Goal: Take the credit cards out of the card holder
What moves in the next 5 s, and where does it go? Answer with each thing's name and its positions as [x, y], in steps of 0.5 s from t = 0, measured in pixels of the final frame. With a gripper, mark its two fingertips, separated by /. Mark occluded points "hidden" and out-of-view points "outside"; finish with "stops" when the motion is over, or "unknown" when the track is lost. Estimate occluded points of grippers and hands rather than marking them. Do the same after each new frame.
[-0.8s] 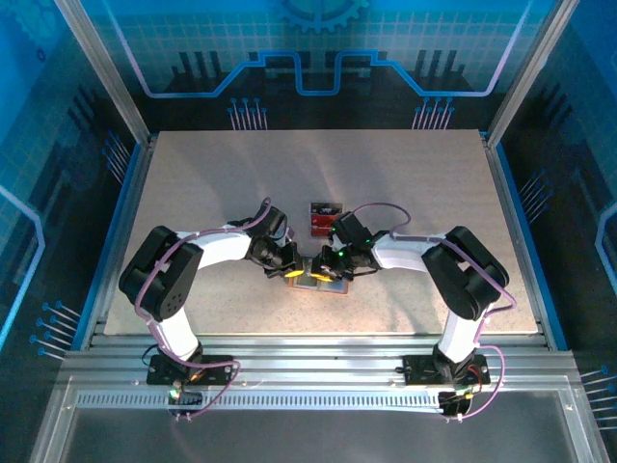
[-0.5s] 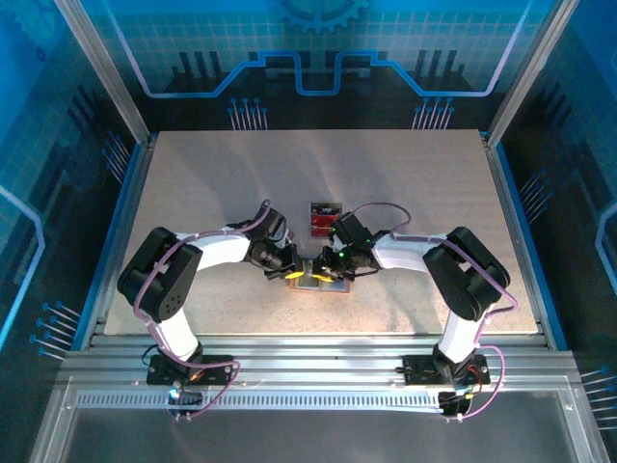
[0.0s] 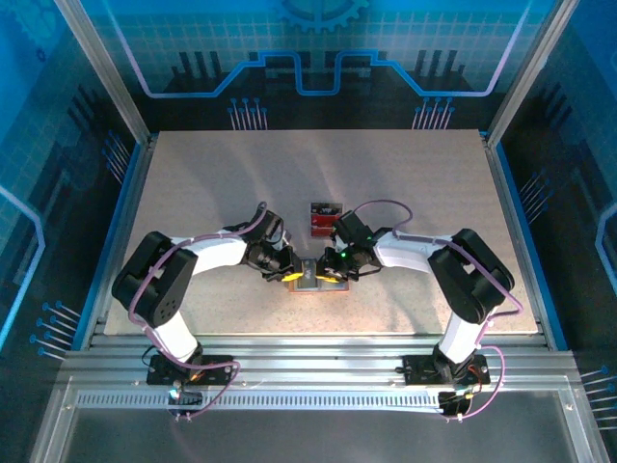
black credit card: [307, 273] [307, 273] [309, 273] [310, 273] [310, 273] [310, 273] [309, 273] [313, 273] [322, 272] [327, 247] [331, 222]
robot's left gripper: [298, 276]/[301, 274] [297, 273]/[297, 273] [294, 277]/[294, 277] [296, 273]/[296, 273] [301, 275]/[301, 275] [300, 276]/[300, 276] [300, 277]/[300, 277] [300, 277]/[300, 277] [300, 277]/[300, 277] [295, 277]/[298, 277] [282, 262]/[290, 260]
robot's right gripper: [319, 276]/[324, 278] [311, 269]/[316, 271] [312, 272]/[318, 273] [312, 264]/[318, 266] [317, 263]/[323, 266] [317, 267]/[323, 269] [316, 271]/[320, 272] [319, 272]/[320, 272] [329, 270]/[329, 270] [333, 252]/[333, 252] [337, 222]/[337, 222]

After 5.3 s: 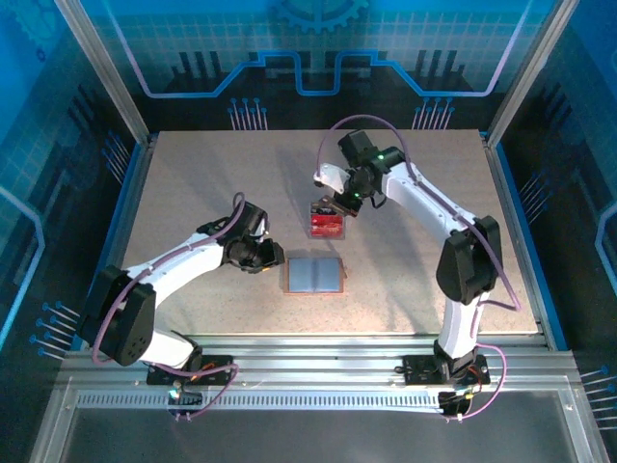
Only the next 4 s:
robot's left gripper: [273, 265]/[281, 262] [267, 265]/[277, 261] [265, 266]/[275, 262] [264, 266]/[274, 261] [259, 266]/[275, 259] [234, 256]/[264, 245] [199, 232]/[233, 226] [197, 221]/[230, 219] [199, 216]/[231, 215]
robot's right gripper: [338, 204]/[338, 204] [333, 195]/[333, 195] [330, 203]/[330, 203] [328, 211]/[329, 206] [328, 198]/[330, 187] [355, 218]/[371, 189] [393, 232]/[424, 220] [395, 221]/[427, 214] [394, 220]/[426, 214]

